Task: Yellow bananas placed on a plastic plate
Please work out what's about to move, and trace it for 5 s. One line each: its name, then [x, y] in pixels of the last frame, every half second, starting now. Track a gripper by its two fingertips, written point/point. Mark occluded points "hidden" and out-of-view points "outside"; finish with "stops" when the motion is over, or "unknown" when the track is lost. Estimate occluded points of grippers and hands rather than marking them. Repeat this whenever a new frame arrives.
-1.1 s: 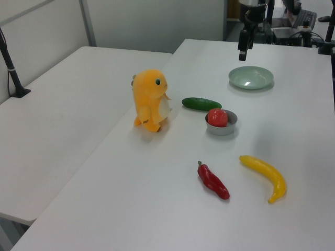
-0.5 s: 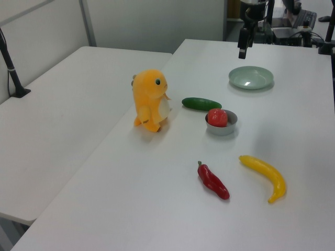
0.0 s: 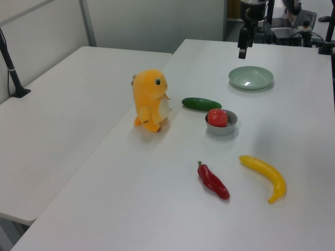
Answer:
yellow banana: [269, 174] [269, 174] [269, 174] [269, 174] [269, 174] [269, 174] [269, 174] [270, 174] [269, 169] [259, 142] [254, 103]
gripper: [248, 48]/[242, 58] [248, 47]/[242, 58] [250, 62]/[241, 72] [260, 112]/[248, 125] [270, 145]/[258, 161] [268, 156]/[255, 172] [269, 158]/[257, 175] [267, 166]/[261, 176] [265, 168]/[262, 174] [252, 139]/[249, 144] [248, 100]/[245, 104]

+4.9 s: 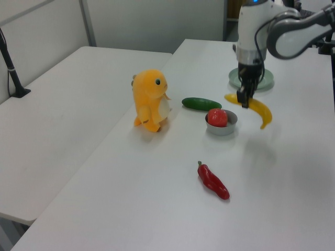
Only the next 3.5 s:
yellow banana: [254, 107] [254, 76] [251, 71] [253, 72] [254, 76] [259, 77] stops
gripper: [248, 104]/[245, 109] [250, 74]/[246, 77] [247, 69]/[242, 72] [253, 66]/[248, 69] [257, 63]/[245, 70] [258, 63]/[246, 72] [259, 50]/[248, 59] [249, 51]/[239, 60]

